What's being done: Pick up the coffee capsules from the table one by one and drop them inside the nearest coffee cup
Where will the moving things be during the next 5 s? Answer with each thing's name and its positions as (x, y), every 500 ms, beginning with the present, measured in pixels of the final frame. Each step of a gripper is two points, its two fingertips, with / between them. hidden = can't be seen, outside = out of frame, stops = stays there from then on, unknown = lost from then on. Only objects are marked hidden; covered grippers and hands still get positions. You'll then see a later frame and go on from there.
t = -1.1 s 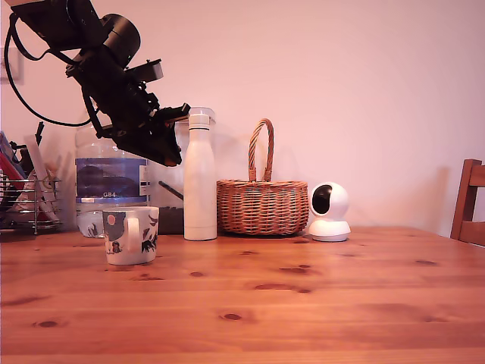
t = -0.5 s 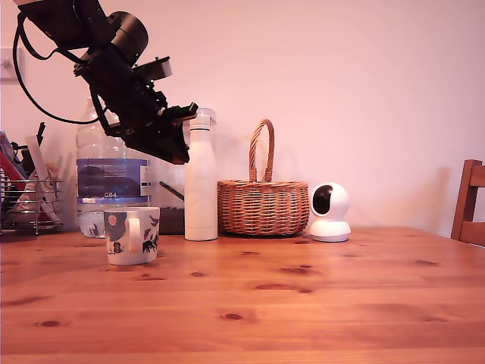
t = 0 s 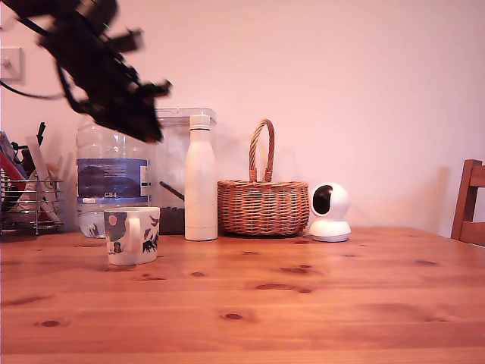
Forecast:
copper coffee capsule: (153, 135) (115, 151) (108, 157) (125, 164) (130, 168) hidden hidden hidden hidden hidden hidden
gripper: (149, 140)/(158, 139) (106, 160)/(116, 159) (105, 165)/(115, 165) (121, 169)/(131, 168) (127, 173)/(137, 172) (122, 203)/(131, 202) (122, 203)/(131, 202) (117, 197)/(145, 197) (130, 193)/(146, 193) (145, 122)/(145, 122) (96, 93)/(96, 93)

